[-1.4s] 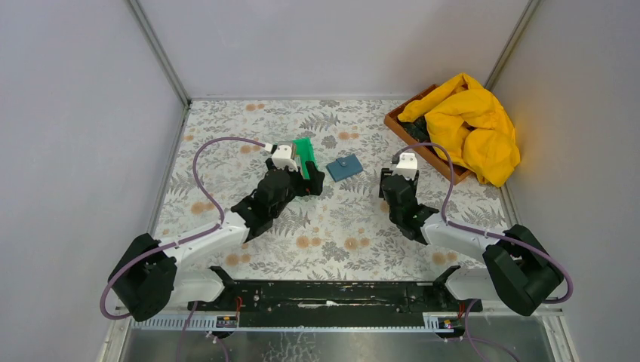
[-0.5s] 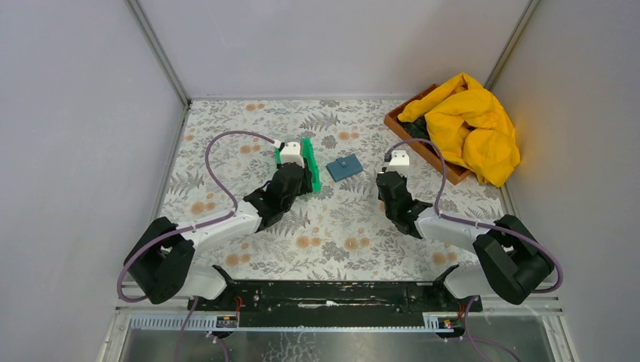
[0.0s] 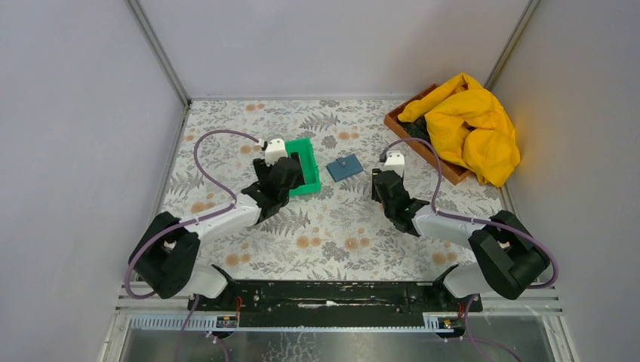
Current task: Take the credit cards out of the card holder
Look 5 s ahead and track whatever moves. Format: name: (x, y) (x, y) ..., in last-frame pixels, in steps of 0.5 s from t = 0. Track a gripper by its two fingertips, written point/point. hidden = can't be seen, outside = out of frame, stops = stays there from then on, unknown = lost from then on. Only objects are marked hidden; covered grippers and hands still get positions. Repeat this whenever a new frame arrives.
blue card holder: (344, 167) (344, 167) (344, 167) (344, 167) (344, 168) (342, 172) (341, 174) (340, 177) (341, 180) (345, 201) (346, 206)
robot's left gripper: (271, 172)/(295, 168) (273, 174)/(279, 173) (268, 172)/(271, 171) (248, 175)/(274, 165) (260, 173)/(286, 165) (267, 176)/(293, 170) (287, 175)/(299, 174) (299, 177)/(322, 177) (298, 175)/(321, 176) (301, 177)/(325, 178) (335, 198)/(335, 198)
robot's right gripper: (376, 182)/(389, 181) (375, 183)/(388, 182) (375, 184)/(388, 183) (348, 158)/(364, 156) (346, 126)/(347, 126) (353, 164)/(353, 164) (354, 187)/(362, 185) (340, 159)/(350, 157) (336, 161)/(343, 159) (344, 184)/(352, 182) (351, 185)/(361, 182)

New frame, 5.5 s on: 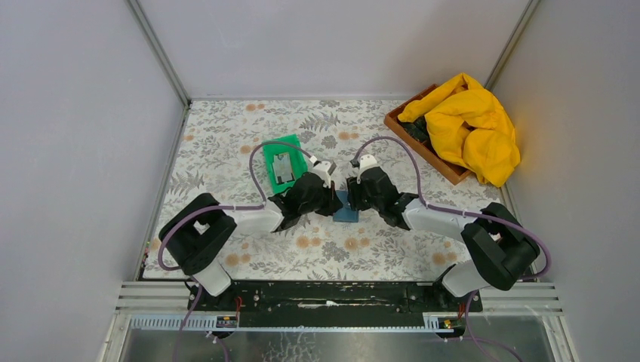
blue card holder: (346, 206) (346, 207) (345, 208) (345, 209) (346, 206) (348, 206) (351, 207) (354, 208) (354, 209) (356, 212) (361, 213)
robot's left gripper: (341, 203)/(341, 203) (333, 208)/(333, 208) (331, 208)/(331, 208) (332, 207)/(332, 207) (321, 200)/(337, 203) (321, 197)/(334, 200) (332, 199)/(332, 199) (346, 210)/(353, 215) (350, 213)/(356, 219) stops
robot's right gripper: (347, 197)/(357, 193) (342, 205)/(357, 197) (346, 203)/(348, 202) (349, 202)/(349, 202) (352, 191)/(352, 191) (357, 189)/(357, 189) (364, 194)/(364, 194) (364, 196)/(364, 196) (364, 193)/(364, 193) (364, 192)/(364, 192) (369, 197)/(369, 197)

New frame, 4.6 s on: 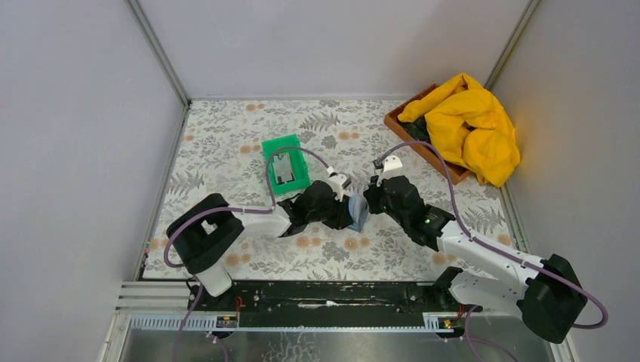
blue card holder: (357, 213) (362, 214) (368, 214) (375, 218) (381, 221) (378, 222) (375, 222) (368, 219) stops
robot's left gripper: (348, 218)/(353, 221) (349, 216)/(355, 219) (356, 217)/(367, 224) (373, 225)/(383, 235) (374, 230)/(384, 240) (370, 231)/(380, 240) (370, 229)/(379, 239) (351, 200)/(364, 206) (347, 201)/(359, 206) (361, 210)/(361, 210) (356, 213)/(356, 213)
robot's right gripper: (365, 192)/(365, 192) (371, 199)/(371, 199) (376, 205)/(377, 205) (374, 207)/(391, 204) (378, 199)/(384, 198) (374, 202)/(374, 202) (374, 220)/(374, 220) stops

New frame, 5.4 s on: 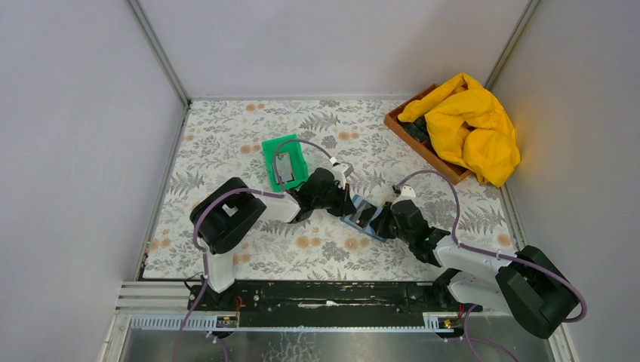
black credit card: (366, 215) (367, 215) (369, 216) (368, 216) (365, 217) (363, 216) (363, 216) (362, 213) (367, 207) (373, 201) (365, 192)
robot's left gripper: (355, 209)/(355, 209) (355, 210)/(355, 210) (359, 221)/(359, 221) (361, 220)/(361, 220) (359, 222)/(359, 222) (348, 217)/(348, 217) (348, 217)/(348, 217) (350, 217)/(350, 217) (350, 217)/(350, 217) (350, 218)/(352, 218) (333, 190)/(340, 193)
robot's right gripper: (371, 222)/(371, 222) (367, 218)/(376, 219) (364, 215)/(372, 216) (365, 221)/(371, 221) (364, 221)/(369, 221) (363, 219)/(367, 219) (361, 219)/(365, 220) (360, 215)/(363, 216) (364, 215)/(364, 215) (376, 207)/(376, 207) (370, 200)/(370, 200)

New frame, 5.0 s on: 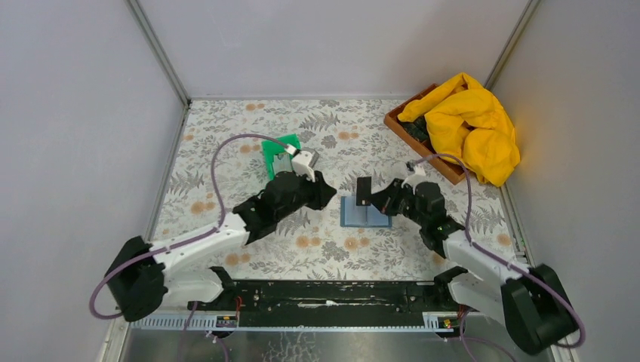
black credit card: (364, 191) (313, 153) (292, 145) (286, 150) (280, 155) (280, 164) stops
robot's left gripper: (329, 188)/(335, 190) (288, 183)/(295, 183) (269, 187)/(277, 187) (267, 188)/(276, 187) (267, 188)/(276, 187) (267, 188)/(276, 187) (271, 189)/(282, 188) (327, 192)/(330, 193) (342, 202)/(348, 204) (345, 207)/(351, 208) (346, 208)/(353, 210)
robot's right gripper: (368, 197)/(368, 197) (316, 155)/(316, 155) (286, 152)/(286, 152) (278, 157)/(278, 157) (278, 156)/(278, 156) (276, 159)/(285, 158) (297, 156)/(306, 153) (349, 186)/(351, 185) (385, 195)/(387, 195) (382, 199)/(382, 199) (382, 200)/(382, 200)

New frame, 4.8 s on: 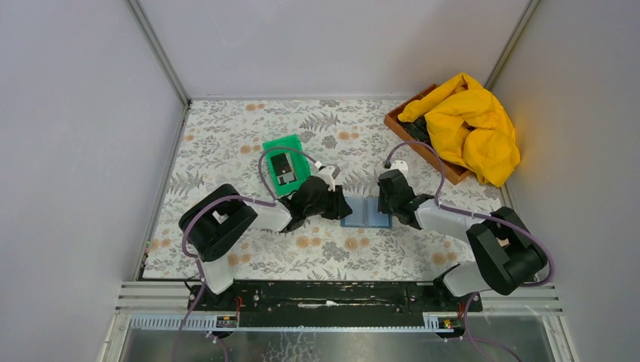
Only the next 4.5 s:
robot's left gripper: (345, 209)/(352, 210) (349, 210)/(355, 211) (358, 204)/(365, 205) (365, 205)/(371, 207) (375, 207)/(381, 209) (383, 211)/(397, 216) (359, 199)/(374, 204) (350, 206)/(365, 208) (350, 206)/(365, 208) (357, 207)/(372, 208)
robot's right gripper: (382, 200)/(382, 200) (382, 201)/(382, 201) (381, 200)/(381, 200) (382, 199)/(382, 199) (391, 192)/(393, 192) (393, 189)/(394, 189) (385, 197)/(385, 197) stops

